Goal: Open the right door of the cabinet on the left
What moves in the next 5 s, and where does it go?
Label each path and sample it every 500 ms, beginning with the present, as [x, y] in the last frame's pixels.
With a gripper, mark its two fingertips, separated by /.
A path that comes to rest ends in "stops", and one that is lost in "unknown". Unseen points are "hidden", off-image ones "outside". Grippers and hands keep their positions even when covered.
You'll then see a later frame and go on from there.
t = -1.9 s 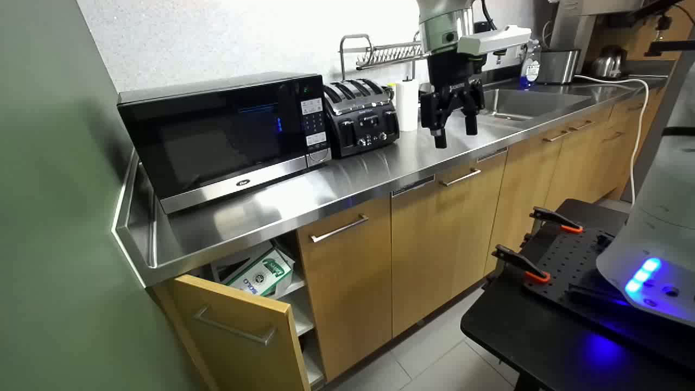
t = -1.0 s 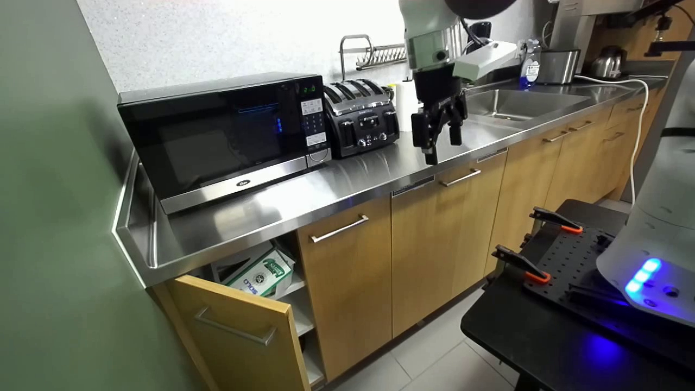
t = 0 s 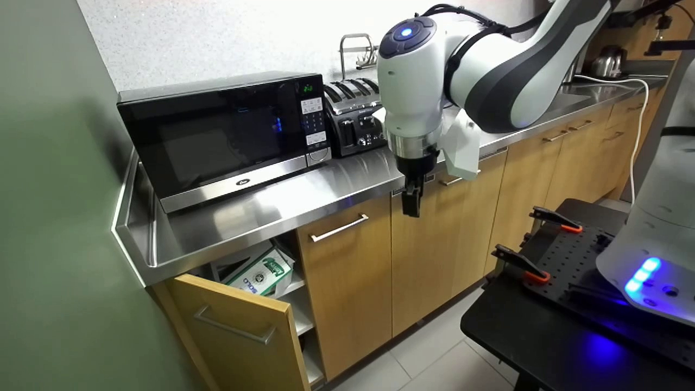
gripper: [420, 182]/[414, 215] [403, 192]/[403, 231] [387, 205]/[389, 241] [386, 207]/[389, 242] [369, 214]/[374, 243] [352, 226]/[358, 250] [353, 222]/[357, 246] [349, 217]/[354, 242] [339, 229]/[342, 256] [334, 229]/[336, 256] [329, 226]/[331, 246]

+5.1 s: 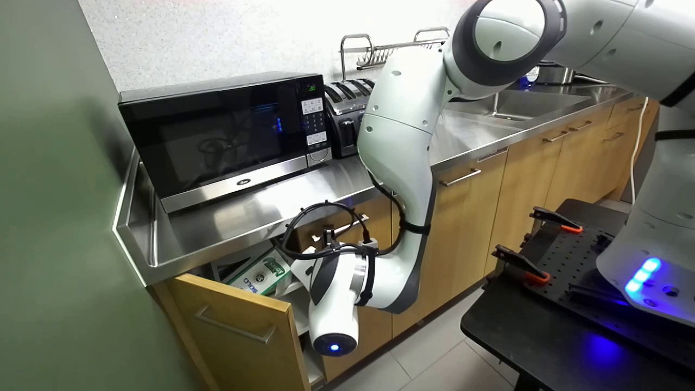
wooden cabinet door with metal handle: [351, 285] [351, 285] [352, 287] [363, 292] [373, 298] [383, 303] stops
gripper: [329, 227]/[330, 243] [328, 228]/[328, 232] [330, 230]/[330, 233] [341, 237]/[342, 240] [384, 245]/[386, 250] [406, 222]/[410, 247] [405, 184]/[406, 223] [391, 167]/[388, 206] [375, 191]/[372, 229] [357, 220]/[354, 235] [361, 247]/[361, 248]

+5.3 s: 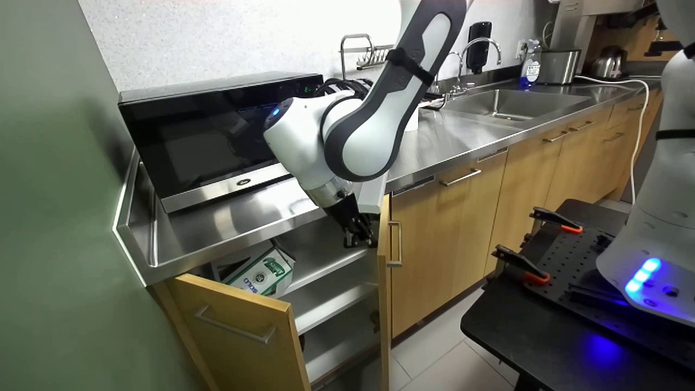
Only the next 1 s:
wooden cabinet door with metal handle: [386, 303] [402, 298] [402, 298]
gripper: [373, 246]/[373, 246] [410, 226]/[410, 226] [380, 235]/[380, 235]

